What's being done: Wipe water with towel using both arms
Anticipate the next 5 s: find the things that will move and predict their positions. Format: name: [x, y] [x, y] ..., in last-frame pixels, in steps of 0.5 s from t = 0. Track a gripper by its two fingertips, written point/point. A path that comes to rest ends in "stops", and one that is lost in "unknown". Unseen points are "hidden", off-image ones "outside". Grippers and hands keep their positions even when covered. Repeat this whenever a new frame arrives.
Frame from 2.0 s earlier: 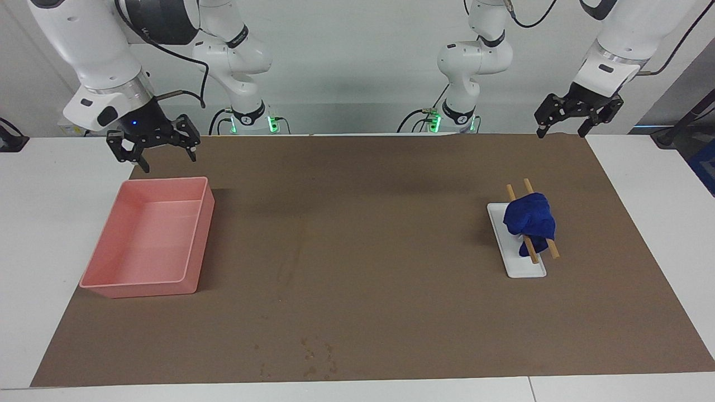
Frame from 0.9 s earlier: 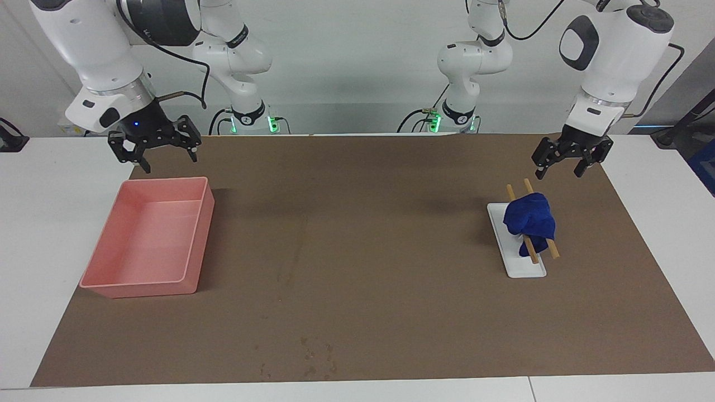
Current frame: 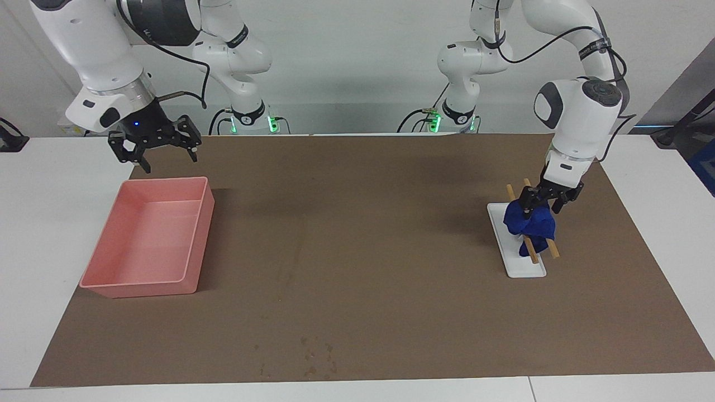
blue towel: [531, 222] [530, 223] [536, 213] [521, 186] [460, 173] [410, 160] [390, 153] [375, 146] [367, 141] stops
robot's left gripper: [529, 217]/[557, 211] [544, 218]/[549, 217] [550, 205]/[555, 203] [533, 173]/[535, 170] [476, 159]/[475, 155] [433, 148]/[431, 143] [407, 142]/[405, 137] [388, 136]/[387, 131] [378, 128]/[378, 124] [378, 120]/[377, 116] [377, 121]/[376, 117]
robot's right gripper: [151, 170]/[194, 160] [151, 170]/[194, 160] [152, 171]/[195, 160] [164, 167]/[205, 150] [183, 164]/[219, 142] [258, 159]/[283, 135] [304, 141]/[322, 119] [327, 132]/[343, 112] [345, 127]/[361, 108] [350, 150]/[366, 130] [353, 153]/[366, 136]

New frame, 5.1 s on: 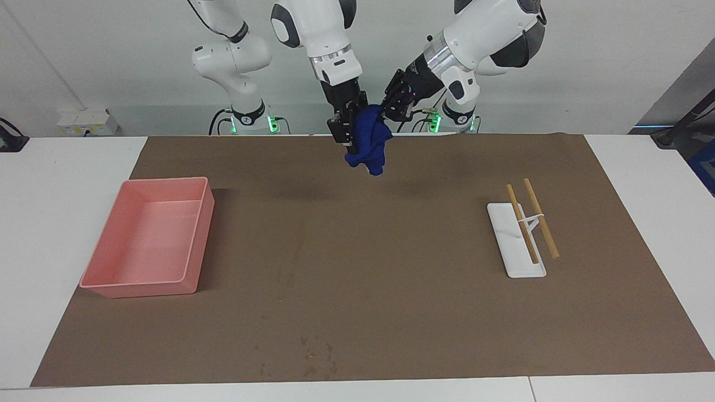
blue towel: [368, 138] [365, 141] [336, 158] [313, 175] [298, 206] [294, 237] [293, 247] [294, 247] [297, 236] [302, 225] [316, 213]
robot's left gripper: [377, 122]/[377, 117] [377, 122]/[376, 118] [385, 133]/[385, 120] [424, 151]/[435, 132] [489, 162]/[515, 153] [520, 158]/[556, 154] [529, 153]/[565, 152] [525, 152]/[562, 152] stops
robot's right gripper: [355, 153]/[364, 141] [353, 151]/[355, 148] [323, 164]/[325, 161] [302, 176]/[303, 174] [290, 212]/[291, 209] [283, 244]/[285, 241] [285, 255]/[287, 253] [287, 253]/[288, 250] [292, 236]/[294, 234] [300, 219]/[302, 216] [311, 206]/[314, 204]

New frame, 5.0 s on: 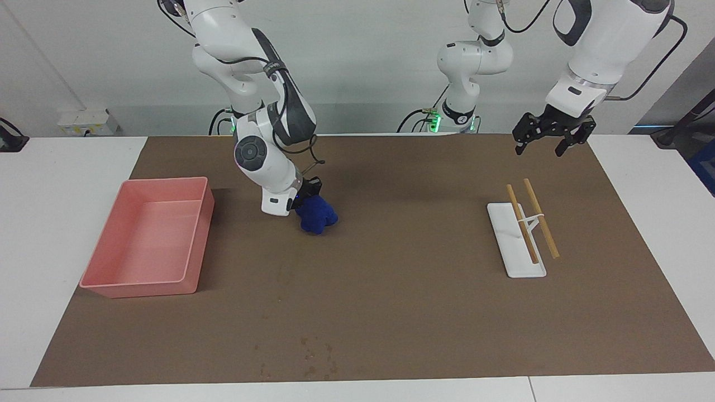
blue towel: [316, 213] [320, 213] [319, 214] [311, 216] [292, 214] [282, 215] [300, 211] [309, 216] [299, 235] [279, 257] [270, 269]
robot's right gripper: [311, 206]/[314, 204] [320, 201]/[322, 200] [307, 204]/[310, 202] [293, 210]/[295, 208] [269, 210]/[271, 208] [260, 212]/[261, 209] [297, 208]/[299, 206] [320, 203]/[322, 201] [285, 234]/[287, 231] [263, 258]/[265, 256] [259, 272]/[261, 270]

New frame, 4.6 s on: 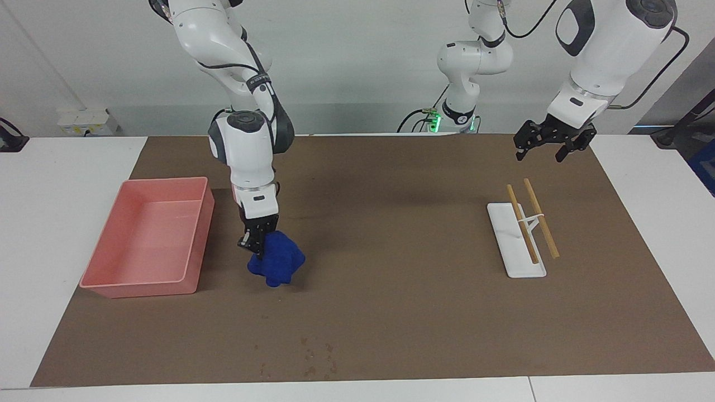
blue towel: [277, 259] [269, 270] [269, 276] [291, 265] [291, 253] [253, 222] [191, 209] [164, 220] [155, 235] [168, 254] [168, 254]
robot's right gripper: [262, 260]/[265, 258] [257, 274]/[259, 272] [252, 284]/[254, 281] [277, 265]/[280, 262] [277, 246]/[280, 244] [239, 221]/[242, 218] [174, 208]/[177, 205] [128, 221]/[131, 218] [133, 235]/[139, 227] [132, 237]/[156, 210] [193, 180]/[227, 160]

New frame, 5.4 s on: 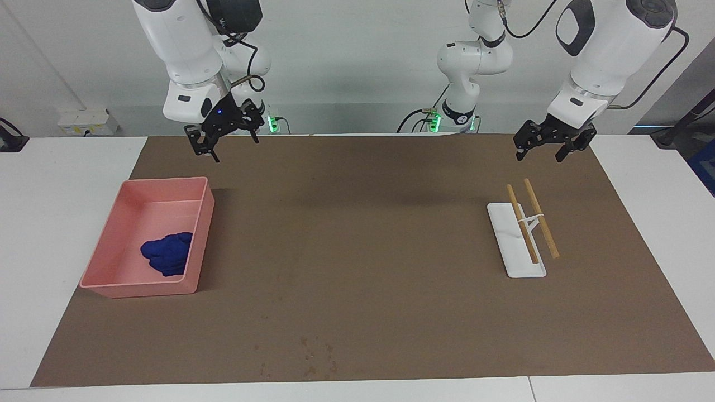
robot's right gripper: [219, 160]/[255, 143] [214, 158]/[252, 144] [200, 171]/[240, 158] [182, 174]/[222, 164] [176, 174]/[217, 164] [177, 174]/[219, 164] [172, 171]/[214, 164] [170, 170]/[213, 163] [176, 164]/[219, 156] [175, 163]/[218, 156] [167, 164]/[210, 157]

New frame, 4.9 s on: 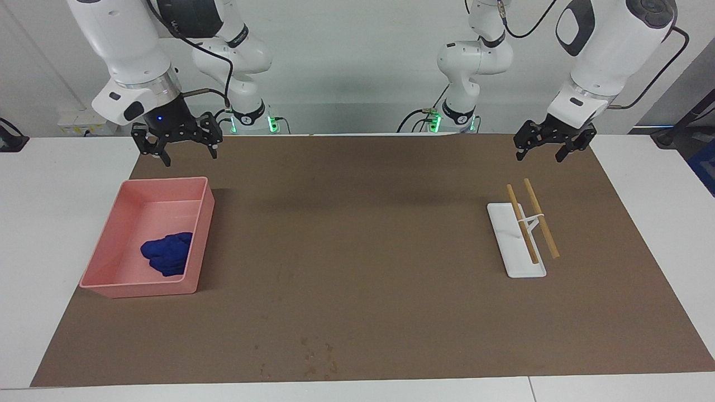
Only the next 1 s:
robot's right gripper: [171, 164]/[213, 157] [158, 164]/[201, 158] [147, 163]/[189, 159]

